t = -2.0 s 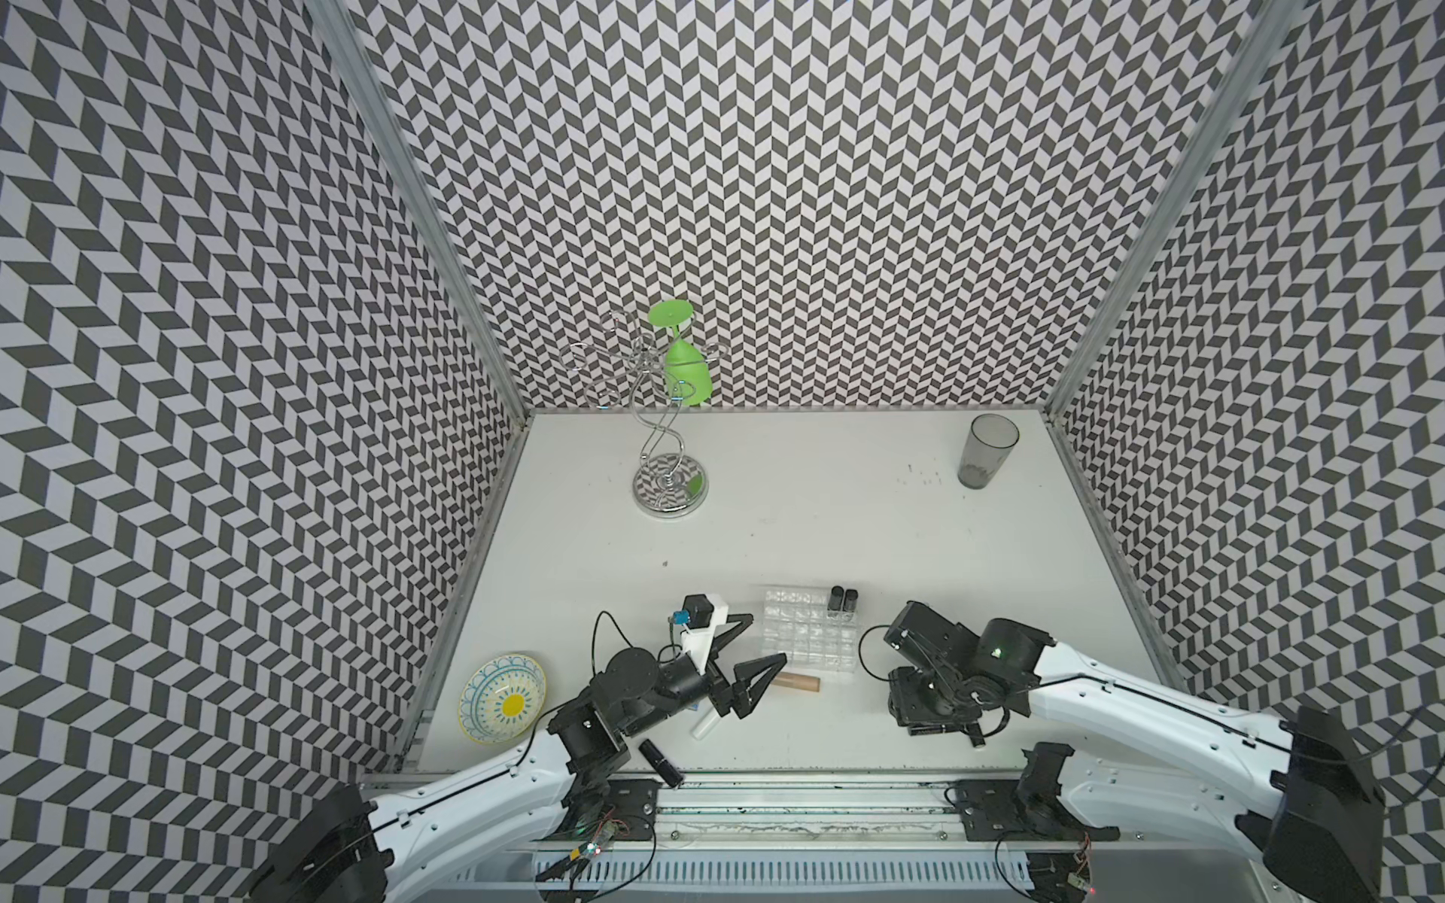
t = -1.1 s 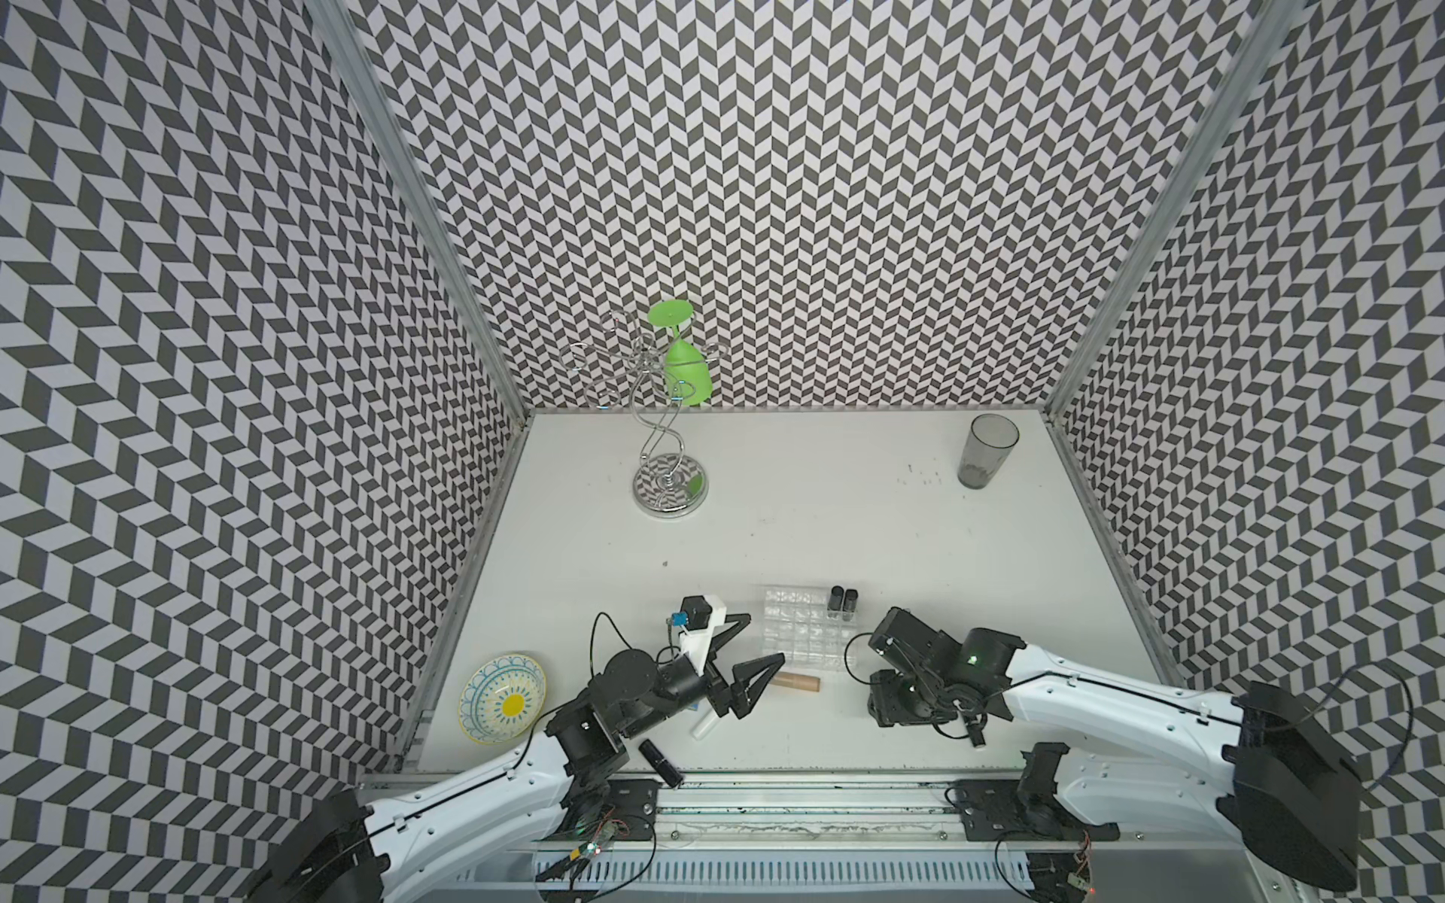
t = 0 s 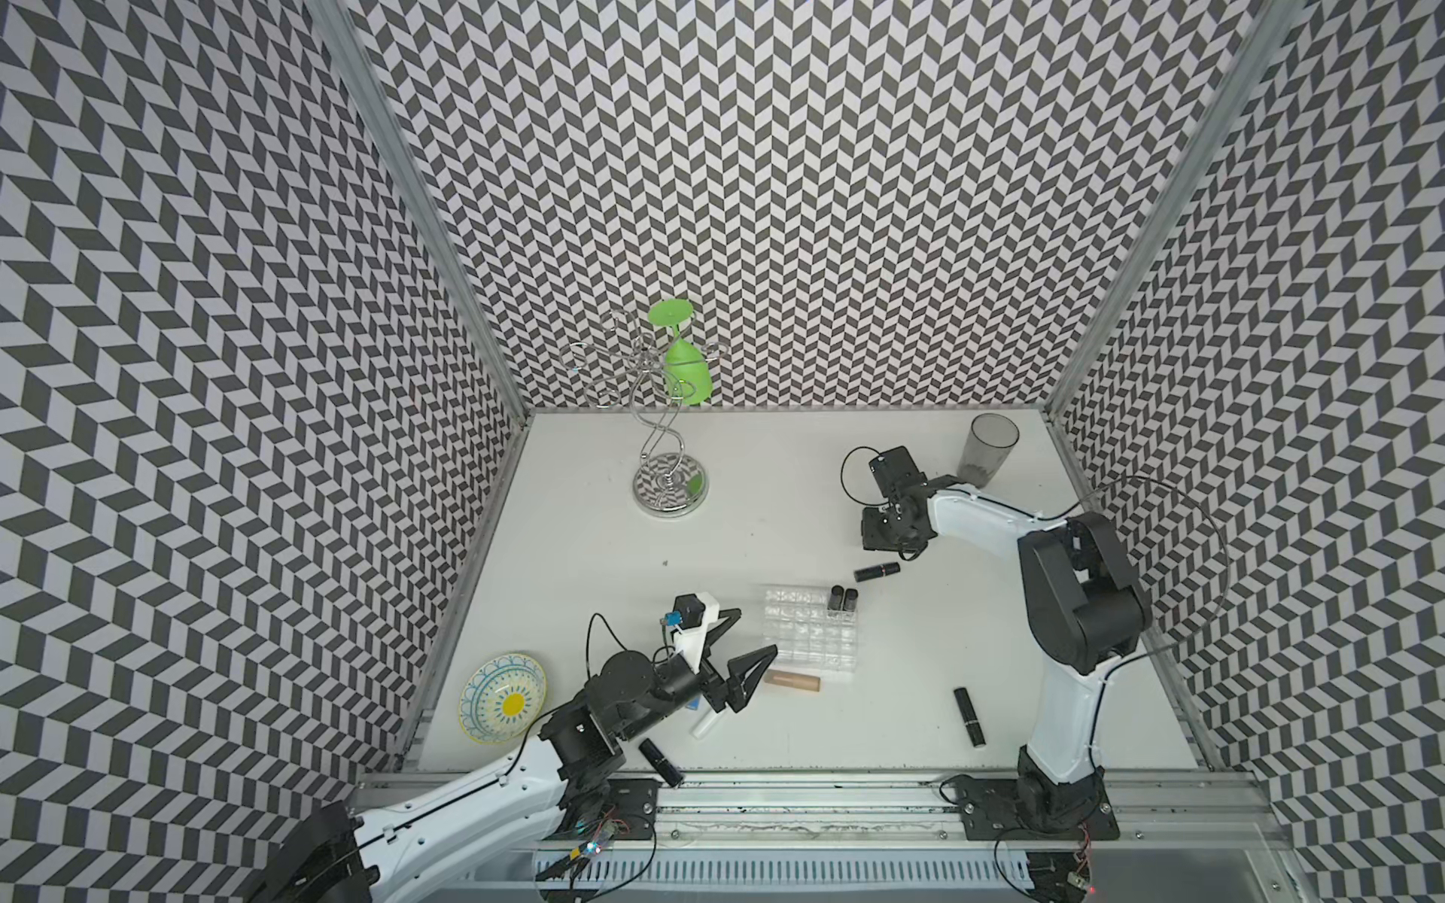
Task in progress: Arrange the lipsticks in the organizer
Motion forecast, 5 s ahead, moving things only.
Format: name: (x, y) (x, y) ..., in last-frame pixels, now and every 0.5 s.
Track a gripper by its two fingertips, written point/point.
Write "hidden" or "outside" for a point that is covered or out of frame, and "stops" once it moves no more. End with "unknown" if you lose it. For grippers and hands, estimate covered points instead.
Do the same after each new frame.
black lipstick: (876, 571) (869, 562) (878, 580) (887, 600) (896, 622) (903, 640) hidden hidden hidden (853, 598) (847, 581)
right gripper: (871, 544)/(903, 558) (871, 551)/(896, 562) (881, 528)/(917, 535) (903, 534)/(940, 544) (911, 575)/(943, 588) (914, 631)/(925, 655) (912, 660)/(923, 682) (910, 667)/(922, 686) (906, 666)/(915, 682) (851, 599)/(849, 614) (840, 585)/(853, 572)

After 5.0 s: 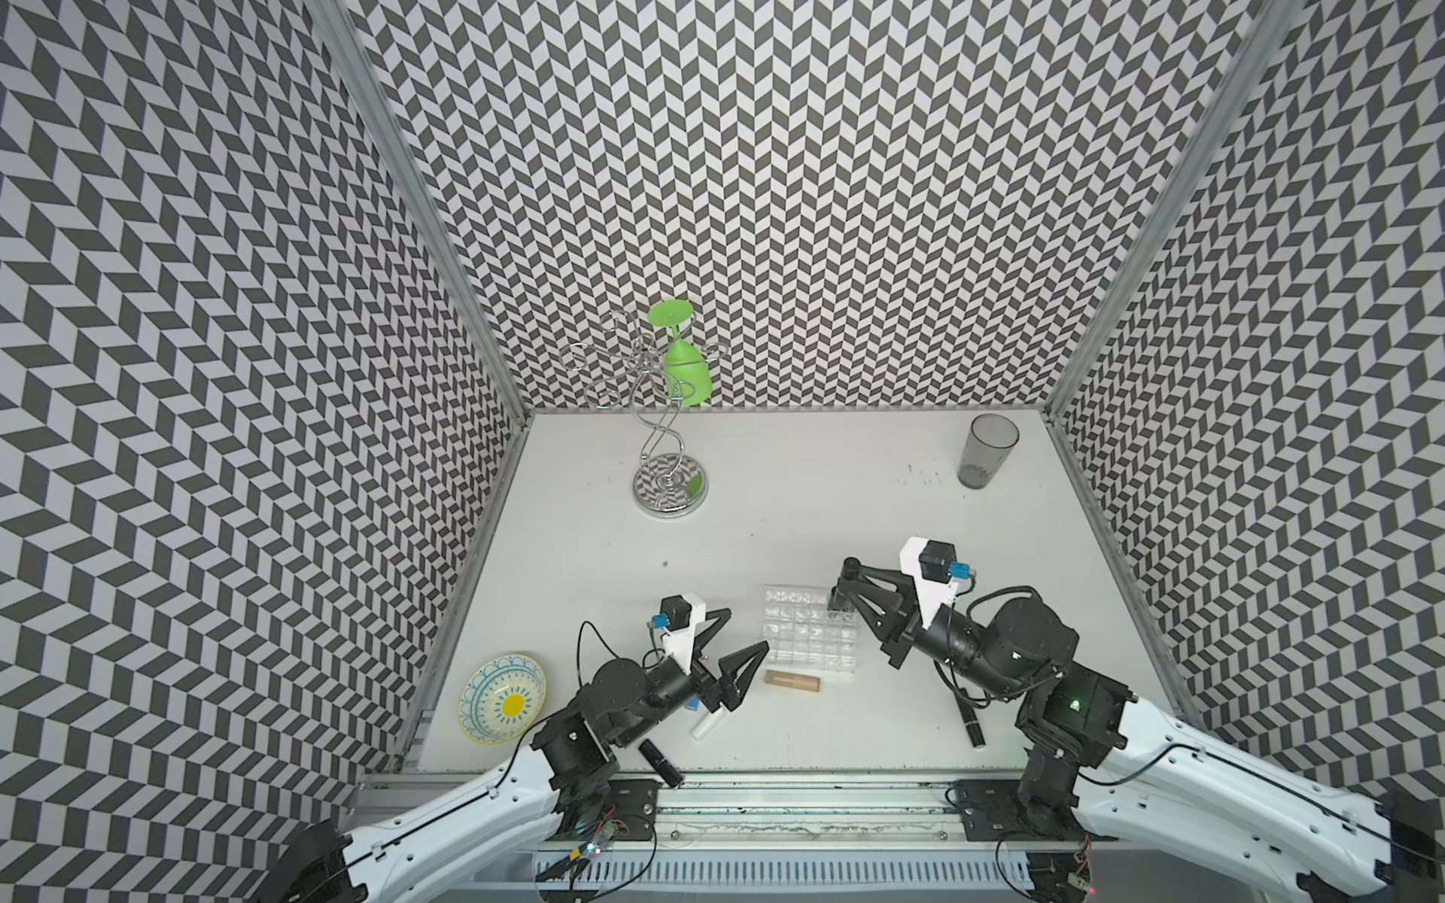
black lipstick: (847, 580) (831, 587) (816, 590) stops
left gripper: (731, 610)/(770, 643) (729, 609)/(769, 639) (726, 608)/(768, 633) (729, 608)/(771, 631) (736, 609)/(777, 632) (738, 611)/(779, 634) (737, 614)/(778, 638) (736, 617)/(777, 642) (720, 644)/(765, 655) (681, 694)/(718, 700) (685, 694)/(711, 697)
right gripper: (840, 585)/(853, 569) (824, 588)/(838, 576) (808, 591)/(823, 581) (802, 587)/(818, 581) (803, 581)/(819, 579) (807, 582)/(825, 582) (811, 588)/(833, 590) (816, 594)/(841, 597) (850, 621)/(906, 598) (836, 646)/(885, 617) (831, 653)/(876, 623)

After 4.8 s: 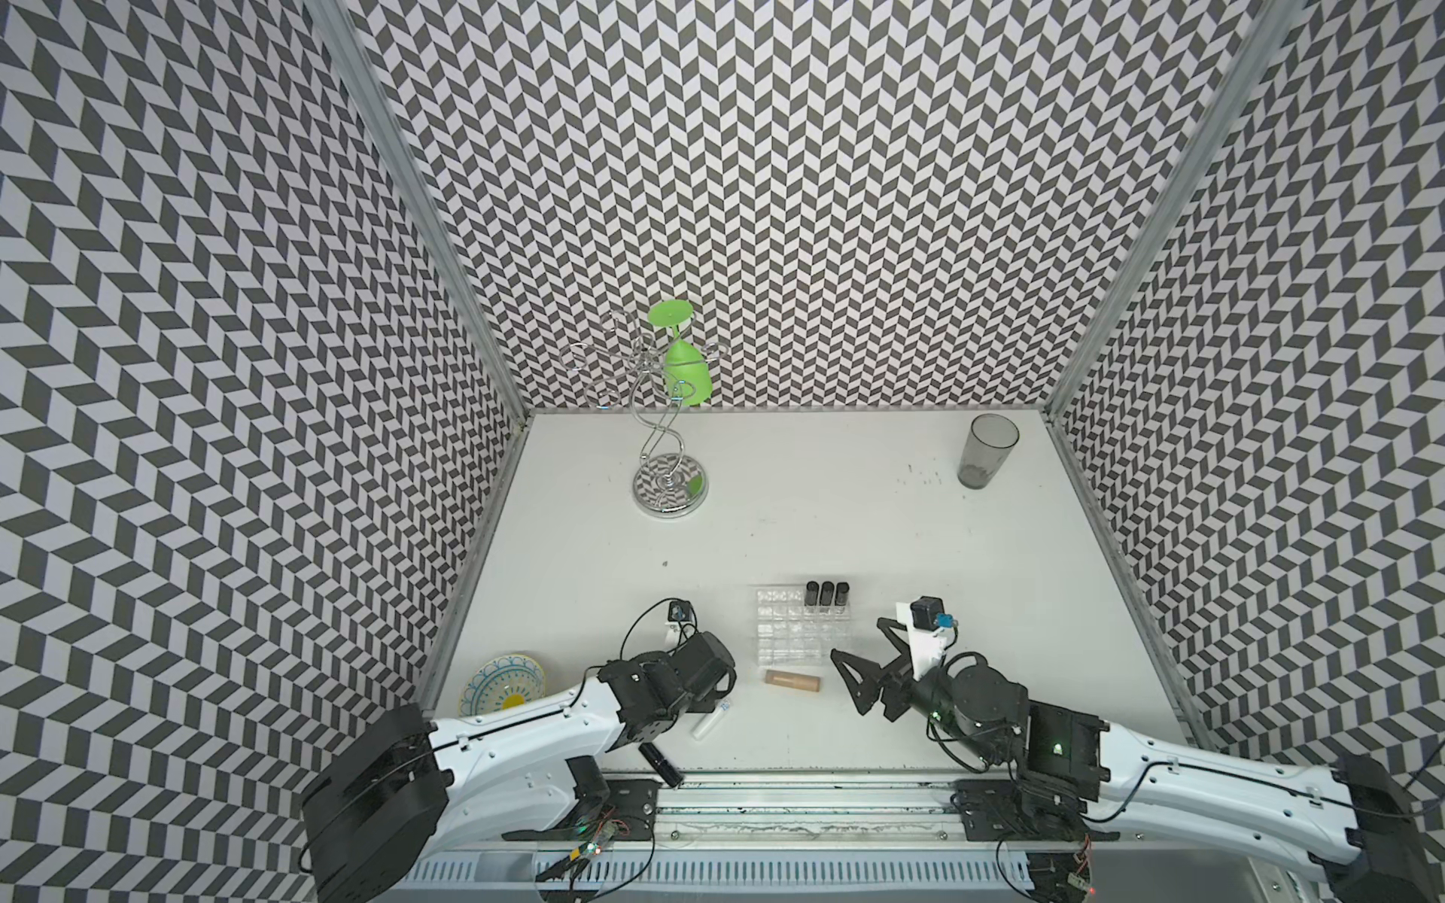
pink and blue lipstick: hidden hidden hidden hidden (779, 655) (779, 650) (784, 621) (797, 601) (788, 595) (789, 588) (799, 581)
left gripper: (682, 695)/(714, 700) (691, 691)/(707, 693) (728, 667)/(739, 677) (766, 644)/(771, 660) (788, 630)/(790, 650) (786, 627)/(790, 647) (742, 595)/(765, 635) (721, 589)/(757, 621) stops
right gripper: (831, 650)/(878, 621) (831, 657)/(874, 625) (813, 666)/(843, 629) (796, 676)/(813, 632) (780, 677)/(789, 633) (769, 666)/(778, 638) (771, 633)/(791, 618) (785, 609)/(806, 599) (777, 598)/(799, 592) (778, 591)/(799, 587) (786, 585)/(808, 581)

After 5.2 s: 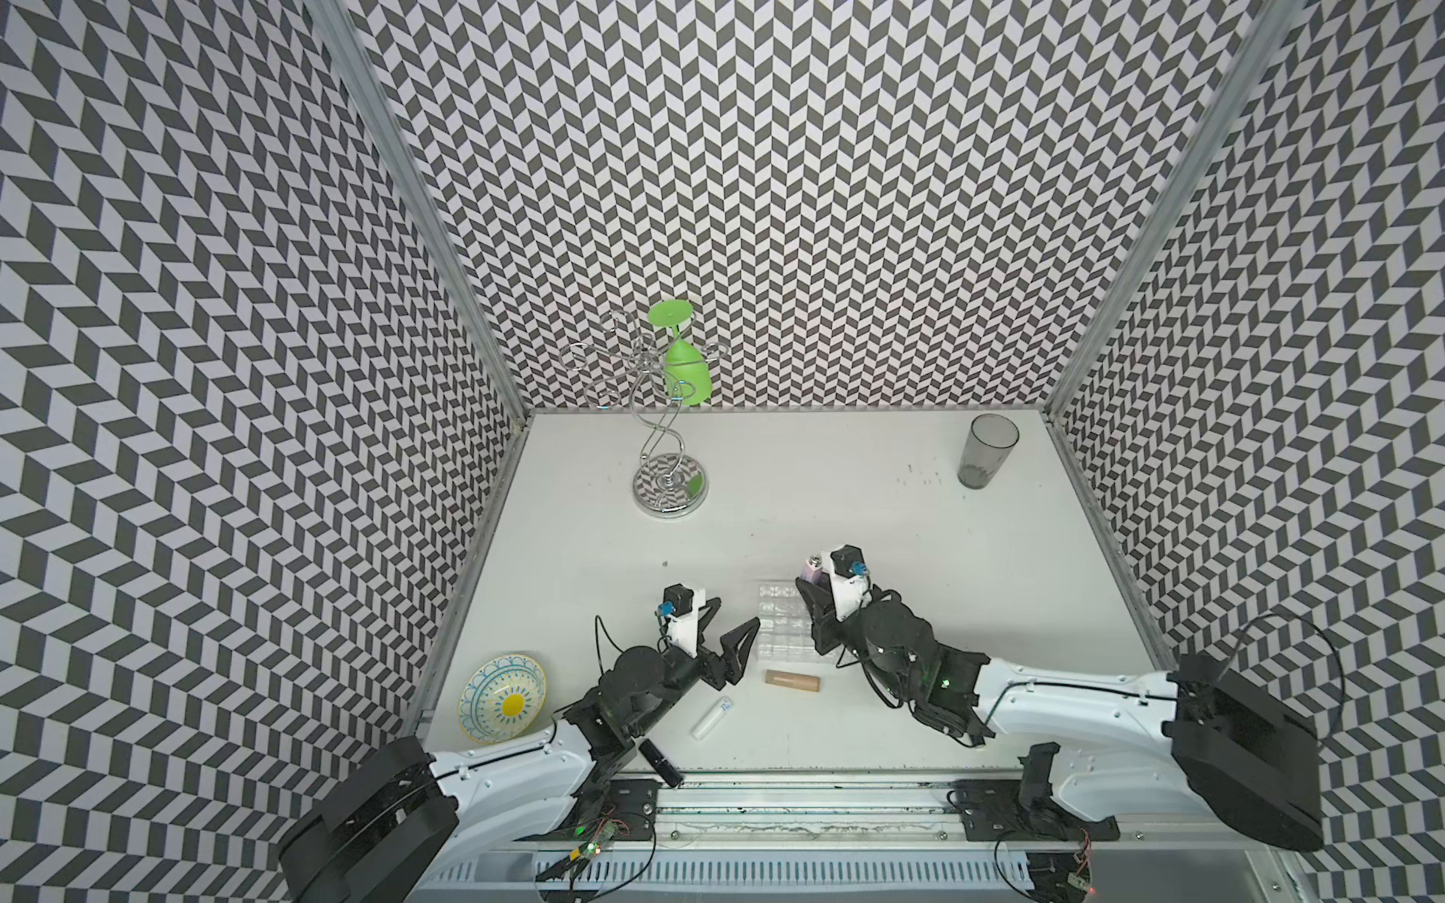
pink and blue lipstick: (813, 578) (849, 603) (849, 600) (849, 599) (849, 598) (849, 600) hidden hidden hidden (849, 603) (849, 603)
right gripper: (797, 580)/(822, 578) (838, 605)/(858, 600) (838, 605)/(858, 600) (836, 607)/(858, 602) (829, 607)/(865, 603) (847, 589)/(881, 580) (826, 580)/(853, 571) (830, 580)/(854, 574) (838, 580)/(856, 576) stops

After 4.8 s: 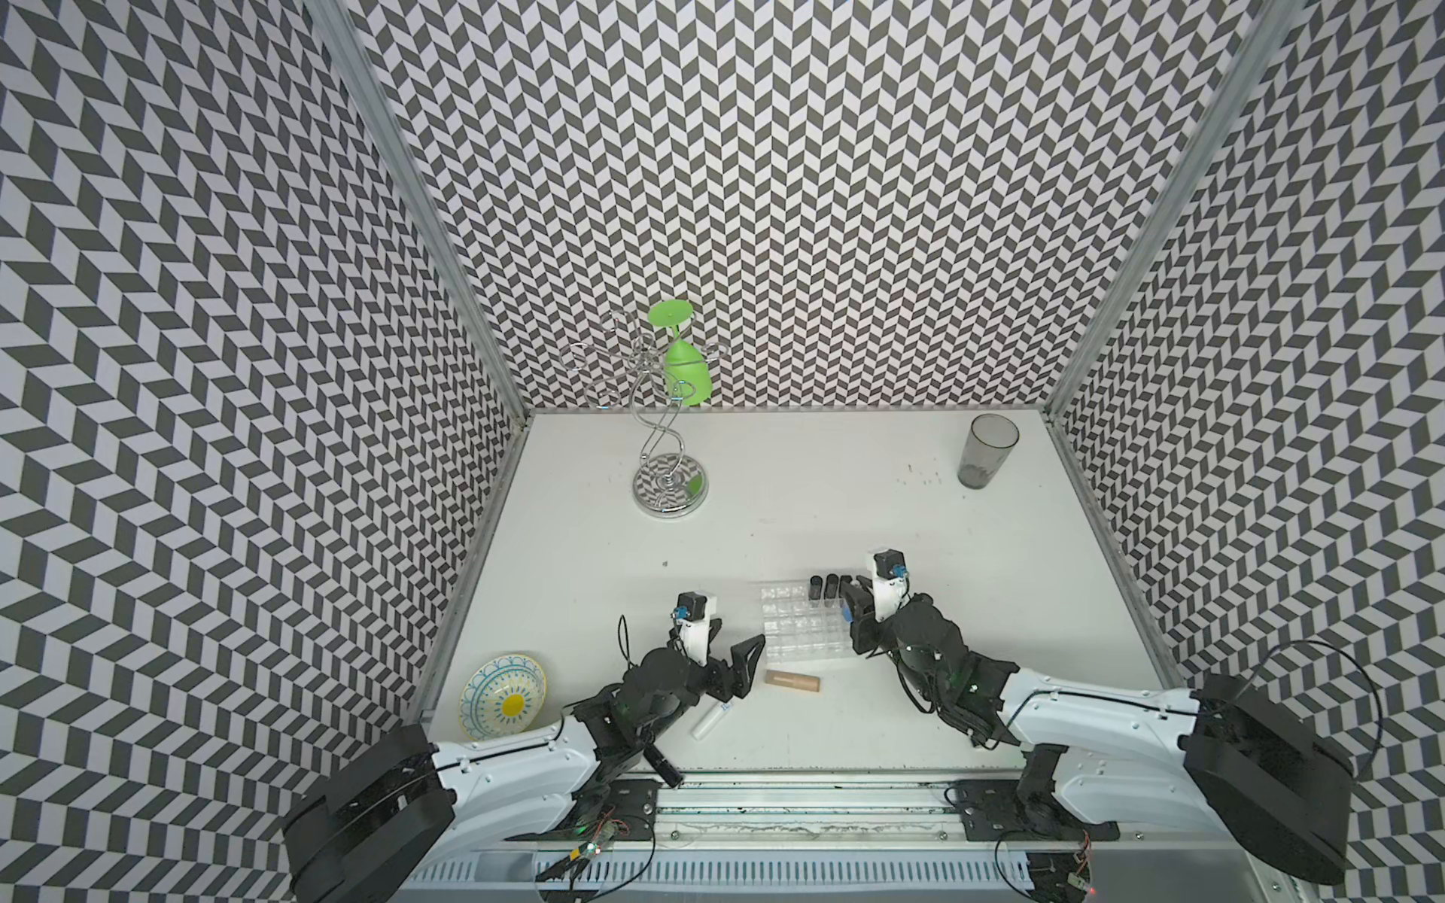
white lipstick: (711, 718) (711, 718) (711, 718) (711, 718) (711, 718) hidden hidden hidden (763, 580) (777, 581) (799, 582)
left gripper: (720, 623)/(765, 637) (723, 624)/(767, 638) (726, 625)/(769, 639) (728, 625)/(771, 640) (722, 653)/(762, 669) (709, 709)/(743, 725) (707, 716)/(725, 727) (718, 700)/(734, 709) (743, 611)/(760, 618) (769, 571)/(787, 578) (792, 573)/(810, 580)
right gripper: (847, 585)/(865, 578) (847, 585)/(865, 578) (843, 585)/(862, 578) (834, 593)/(864, 586) (829, 610)/(866, 597) (833, 634)/(865, 612) (847, 643)/(874, 619) (844, 643)/(871, 621) (860, 639)/(885, 618) stops

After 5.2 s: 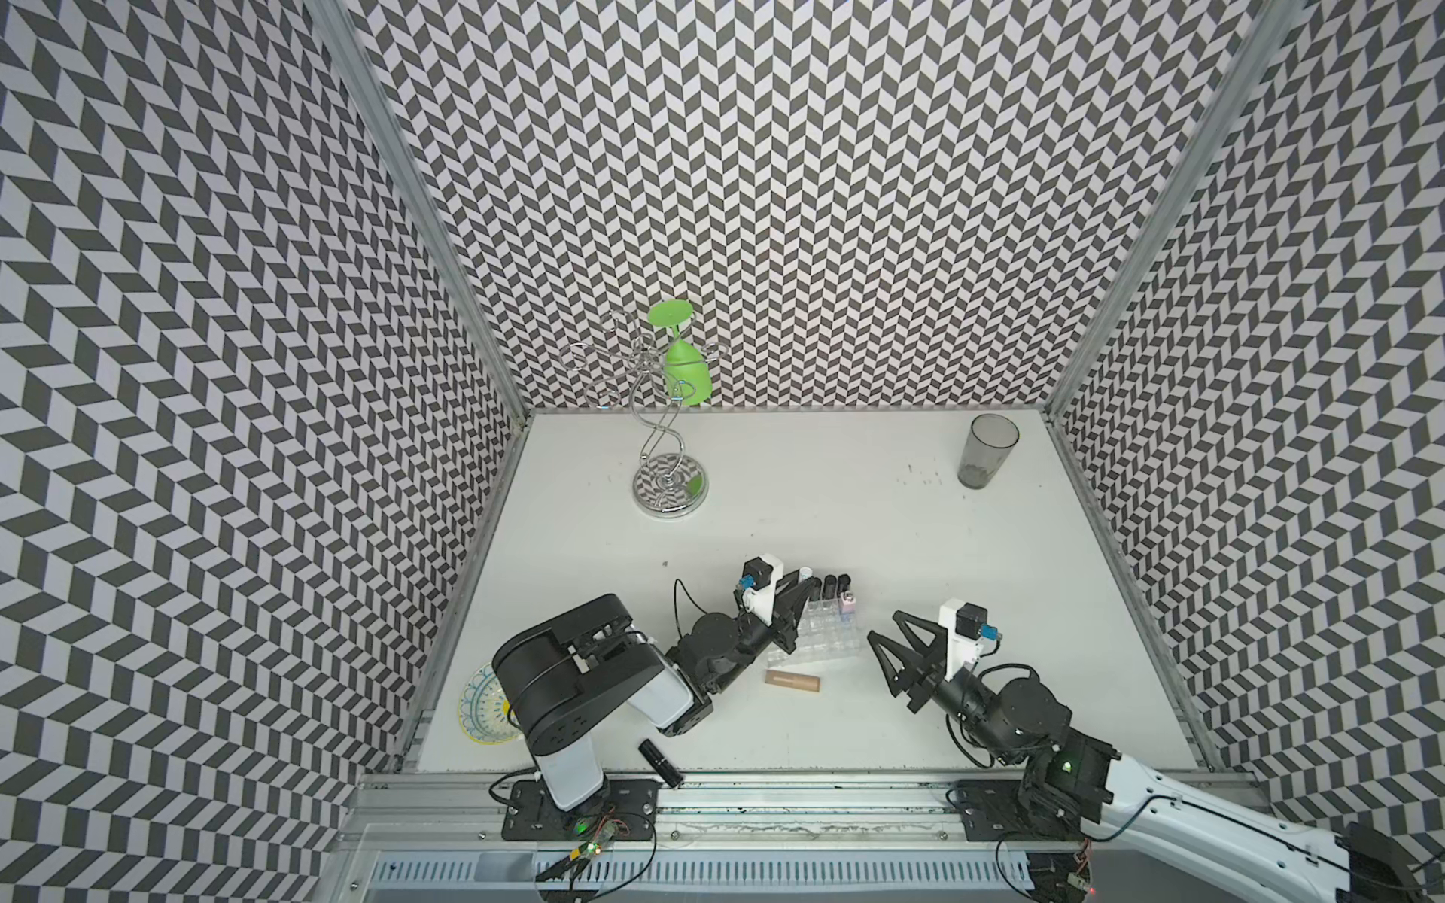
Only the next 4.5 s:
left gripper: (797, 573)/(815, 580) (793, 570)/(809, 576) (794, 569)/(812, 576) (795, 570)/(812, 578) (793, 574)/(812, 586) (785, 572)/(812, 592) (768, 571)/(804, 596) (746, 586)/(788, 609) (742, 597)/(786, 622) (749, 606)/(789, 635)
right gripper: (867, 632)/(894, 612) (865, 632)/(892, 614) (865, 632)/(892, 614) (865, 633)/(892, 614) (864, 634)/(891, 614) (863, 634)/(890, 615) (867, 646)/(892, 631) (875, 671)/(899, 664) (887, 684)/(916, 686) (901, 690)/(938, 701)

